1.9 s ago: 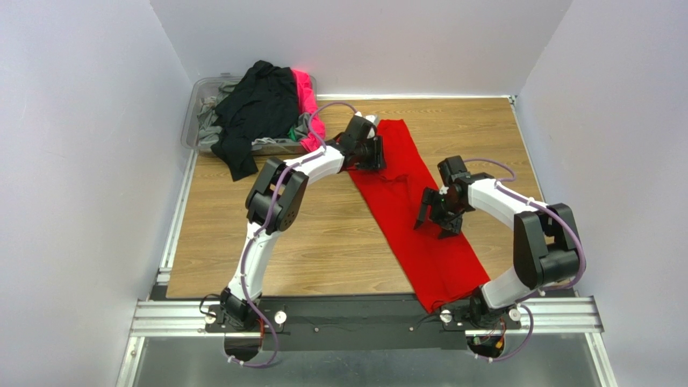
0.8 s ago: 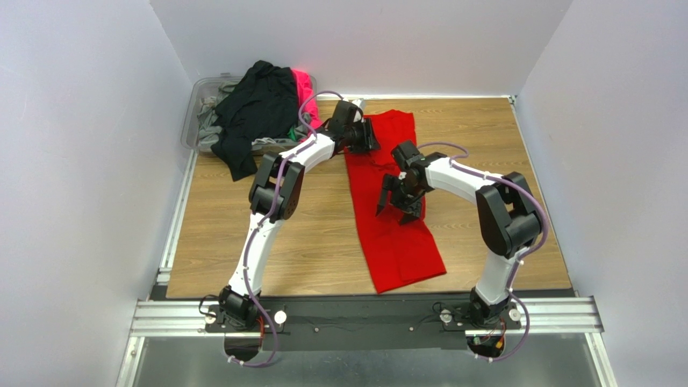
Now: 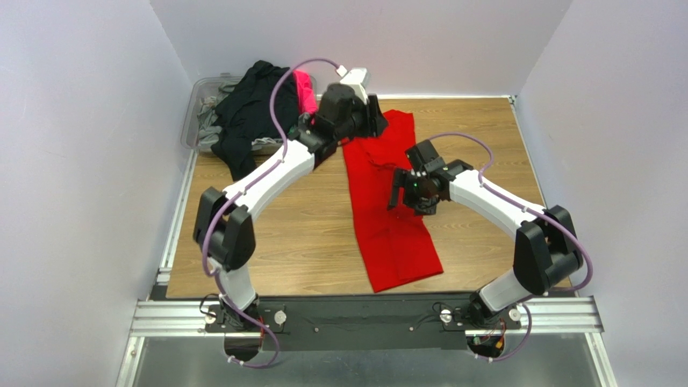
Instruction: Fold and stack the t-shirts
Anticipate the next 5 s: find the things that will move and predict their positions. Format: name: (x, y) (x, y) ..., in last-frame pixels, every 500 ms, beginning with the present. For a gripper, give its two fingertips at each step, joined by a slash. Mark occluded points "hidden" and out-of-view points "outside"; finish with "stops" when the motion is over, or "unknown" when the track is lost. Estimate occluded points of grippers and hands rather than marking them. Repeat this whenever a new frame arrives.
red t-shirt: (388, 200) (388, 200) (388, 200) (388, 200) (388, 200) (388, 200) (388, 200) (387, 200) (385, 193) (382, 180) (381, 171)
left gripper: (386, 128)/(373, 137) (379, 230)/(370, 237) (386, 272)/(376, 278) (386, 285)/(376, 289) (384, 287)/(375, 290) (383, 287)/(377, 290) (379, 288)/(375, 290) (373, 288)/(370, 290) (368, 272)/(365, 275) (364, 229)/(361, 232) (359, 195)/(356, 198)
right gripper: (389, 209)/(416, 215) (405, 232)/(432, 236) (416, 248)/(442, 254) (424, 259)/(446, 266) (430, 265)/(443, 269) (434, 266)/(440, 269) (434, 267)/(439, 270) (433, 269)/(437, 271) (426, 255)/(430, 257) (415, 221)/(419, 223) (408, 189)/(412, 191)

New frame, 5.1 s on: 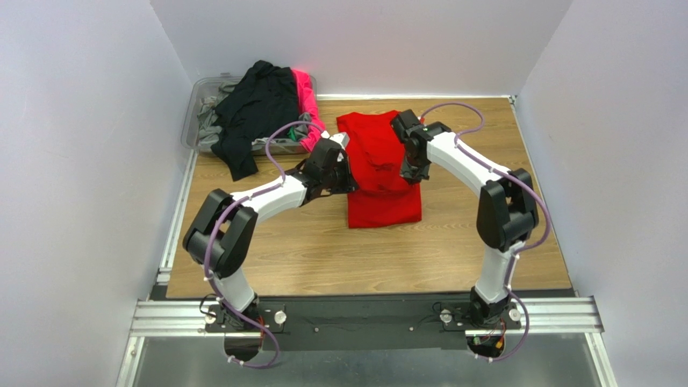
left gripper: (358, 187)/(355, 190) (356, 176)/(353, 180) (356, 178)/(345, 182) (355, 203)/(344, 206) (357, 217)/(346, 220) (358, 217)/(348, 220) (357, 218)/(350, 220) (355, 219)/(350, 221) (351, 219)/(348, 221) (355, 221)/(352, 223) (359, 230)/(356, 232)
right gripper: (406, 181)/(411, 183) (406, 168)/(411, 170) (396, 161)/(422, 169) (407, 180)/(431, 186) (412, 206)/(428, 210) (415, 210)/(425, 213) (416, 213)/(422, 215) (416, 214)/(421, 216) (418, 211)/(422, 213) (422, 210)/(427, 212) (429, 217)/(433, 218)

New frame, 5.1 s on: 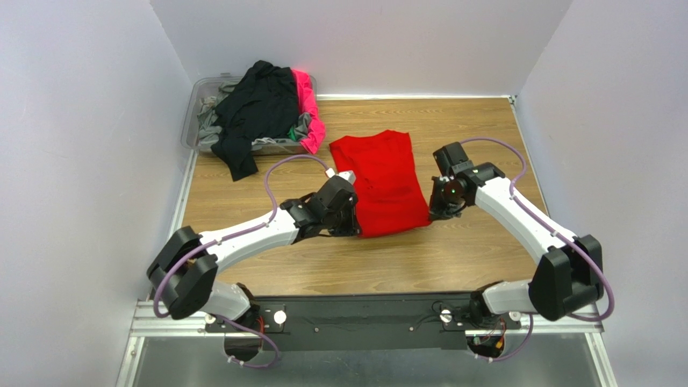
red t-shirt: (381, 183) (380, 185) (379, 179) (378, 174) (376, 168) stops
left gripper: (360, 232)/(357, 234) (359, 227)/(355, 230) (351, 206)/(348, 209) (346, 178)/(342, 180) (340, 160)/(337, 162) (339, 155)/(334, 158) (341, 148)/(330, 153) (342, 161)/(332, 165) (341, 173)/(331, 177) stops
right gripper: (430, 218)/(434, 219) (431, 203)/(436, 205) (422, 179)/(426, 181) (409, 150)/(413, 152) (400, 135)/(405, 138) (399, 136)/(410, 139) (399, 129)/(424, 136) (405, 146)/(428, 153) (404, 151)/(424, 157) (401, 155)/(418, 160) (399, 158)/(413, 162)

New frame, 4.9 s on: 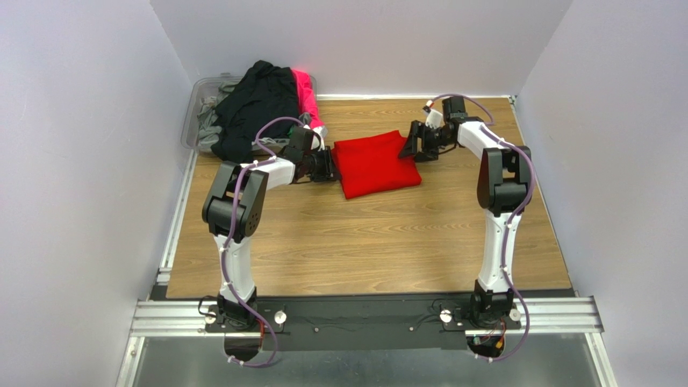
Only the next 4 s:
red t-shirt: (376, 164) (375, 164) (390, 155) (440, 140) (476, 135) (486, 135) stops
left gripper: (339, 176)/(331, 180) (343, 176)/(333, 180) (343, 175)/(331, 178) (339, 176)/(327, 179) (336, 174)/(323, 178) (333, 170)/(321, 176) (324, 171)/(312, 183) (308, 181)/(297, 199) (297, 188)/(286, 210)
right gripper: (399, 157)/(415, 161) (399, 162)/(404, 163) (415, 154)/(420, 154) (464, 143)/(469, 145) (493, 137)/(505, 141) (498, 132)/(519, 137) (457, 142)/(483, 148) (434, 181)/(460, 187) (431, 199)/(457, 206)

